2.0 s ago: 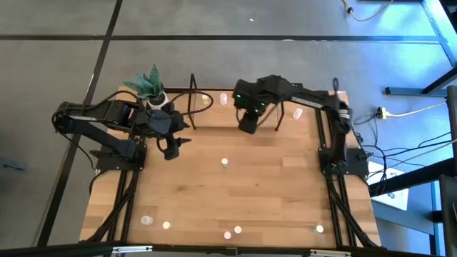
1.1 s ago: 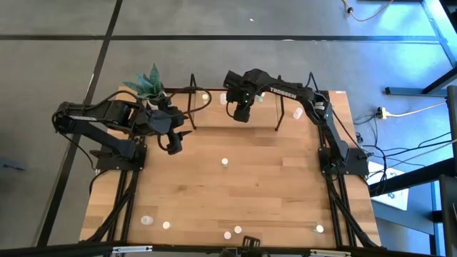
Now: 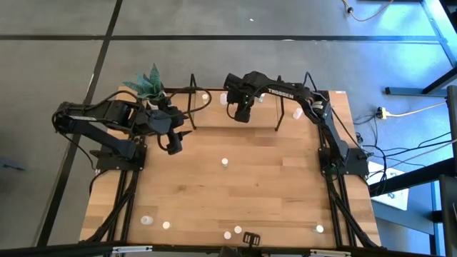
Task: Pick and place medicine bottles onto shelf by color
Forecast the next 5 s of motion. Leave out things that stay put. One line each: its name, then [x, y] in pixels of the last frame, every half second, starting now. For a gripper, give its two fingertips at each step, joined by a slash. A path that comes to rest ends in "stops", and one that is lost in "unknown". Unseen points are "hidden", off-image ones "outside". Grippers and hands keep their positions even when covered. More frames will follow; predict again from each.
robot's right gripper: [243, 111]/[244, 107] [243, 111]/[244, 107] [243, 112]/[244, 106] [243, 113]/[245, 105] [244, 110]/[247, 101] [248, 104]/[252, 95] [248, 113]/[250, 102] [239, 131]/[237, 119] [237, 147]/[233, 135] [229, 156]/[224, 146] [227, 165]/[222, 155]

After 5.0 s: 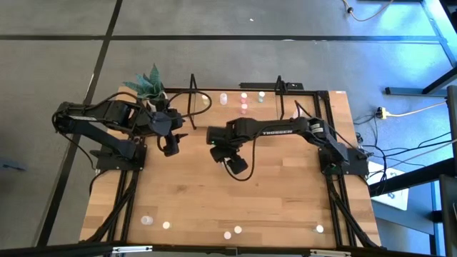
robot's right gripper: [227, 165]/[222, 155] [225, 166]/[219, 157] [226, 164]/[220, 155] [226, 166]/[220, 157] [229, 166]/[225, 160] [227, 166]/[223, 160] [227, 165]/[223, 160] [227, 165]/[224, 160] [228, 162]/[226, 157] [231, 146]/[230, 141] [245, 127]/[244, 122]

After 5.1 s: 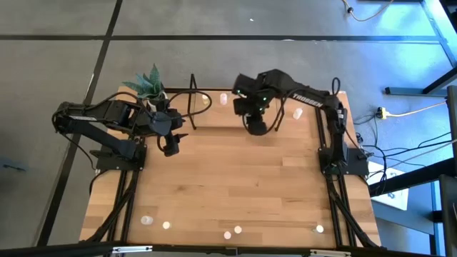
robot's right gripper: [248, 124]/[247, 119] [257, 121]/[257, 117] [259, 106]/[261, 102] [258, 106]/[260, 102] [259, 106]/[260, 102] [260, 109]/[260, 104] [262, 111]/[261, 107] stops

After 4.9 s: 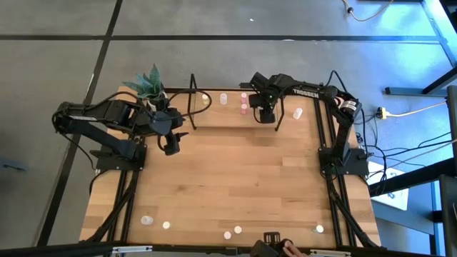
robot's left gripper: [185, 121]/[188, 133] [185, 121]/[188, 133] [185, 121]/[188, 133] [185, 121]/[188, 133] [182, 129]/[185, 140] [174, 163]/[173, 176] [159, 193]/[158, 206] [146, 201]/[143, 215] [146, 206]/[143, 220] [149, 213]/[147, 226] [146, 218]/[144, 231]
robot's right gripper: [261, 114]/[261, 106] [260, 113]/[260, 105] [254, 107]/[254, 99] [249, 107]/[249, 99] [251, 112]/[249, 102] [256, 124]/[253, 114] [258, 131]/[253, 121] [258, 141]/[252, 131] stops

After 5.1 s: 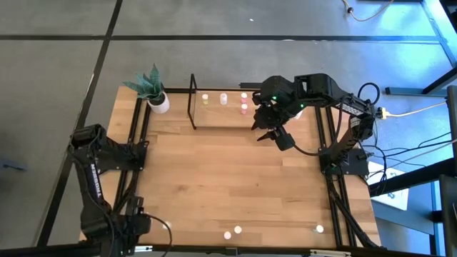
white medicine bottle: hidden hidden hidden hidden hidden hidden hidden hidden [165, 189] [188, 161] [205, 156]
robot's left gripper: [146, 218]/[144, 231] [147, 215]/[145, 228] [146, 216]/[145, 228] [146, 214]/[146, 226] [146, 215]/[146, 227] [148, 219]/[147, 226] [143, 220]/[144, 226] [143, 212]/[145, 217] [165, 185]/[167, 190] [187, 156]/[189, 162] [205, 152]/[206, 158]

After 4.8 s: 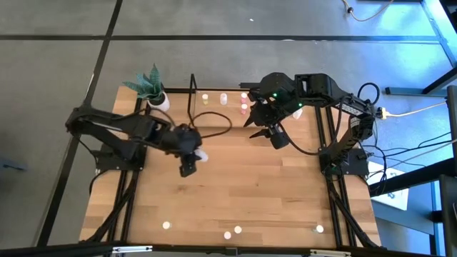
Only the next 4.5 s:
white medicine bottle: [201, 154] [211, 158] hidden hidden hidden hidden hidden [221, 166] stops
robot's left gripper: [199, 152]/[200, 158] [208, 155]/[210, 160] [215, 161]/[216, 166] [219, 163]/[220, 168] [221, 163]/[222, 168] [220, 162]/[222, 170] [222, 159]/[224, 171] [206, 151]/[210, 163] [195, 152]/[199, 164] [181, 153]/[188, 165]

